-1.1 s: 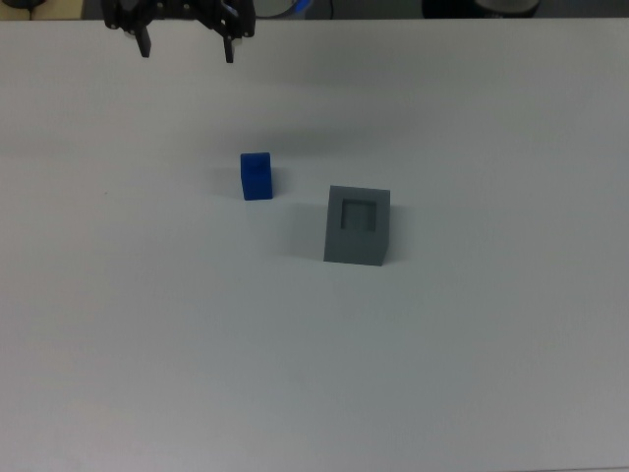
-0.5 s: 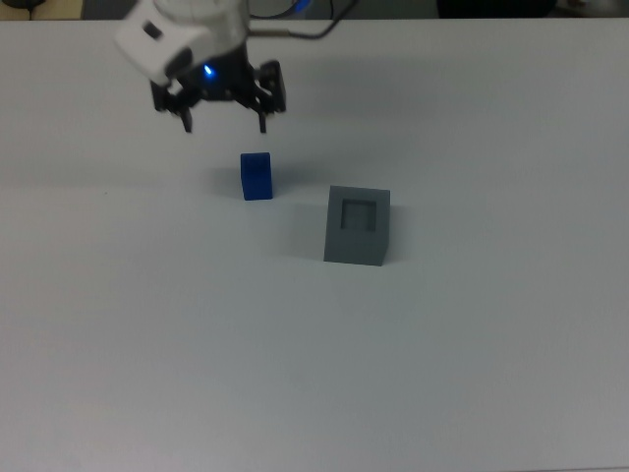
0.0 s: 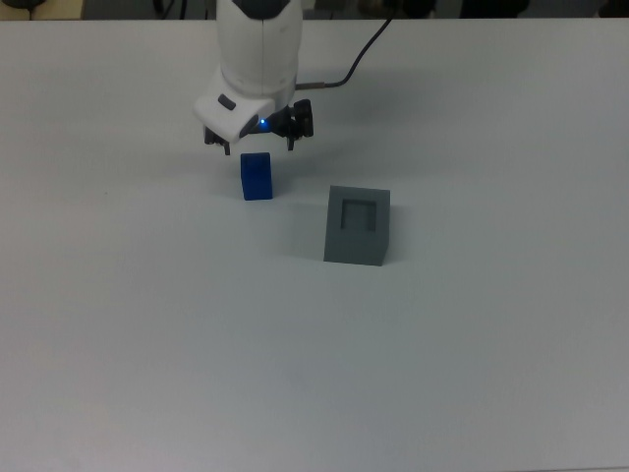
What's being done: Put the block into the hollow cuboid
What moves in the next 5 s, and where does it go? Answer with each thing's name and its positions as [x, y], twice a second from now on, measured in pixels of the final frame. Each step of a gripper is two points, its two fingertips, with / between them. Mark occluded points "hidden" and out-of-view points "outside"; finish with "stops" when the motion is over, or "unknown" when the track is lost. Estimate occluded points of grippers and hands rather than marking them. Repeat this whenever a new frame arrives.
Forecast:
blue block: [257, 176] [257, 176] [258, 177] [257, 168] [320, 178] [354, 193] [359, 203] [363, 203] [366, 200] [347, 191] [343, 188]
gray hollow cuboid: [357, 225] [357, 225] [357, 225] [357, 225] [357, 225] [357, 225] [357, 225] [357, 225] [356, 224] [342, 214] [339, 210]
gripper: [233, 152]/[290, 147] [240, 178]/[284, 173] [244, 173]/[276, 170] [241, 161]/[273, 158] [310, 169]/[345, 168] [339, 182]/[373, 184] [345, 192]/[379, 195] [354, 191]/[388, 194] [353, 191]/[387, 194] [337, 179]/[369, 185] [333, 174]/[365, 181]

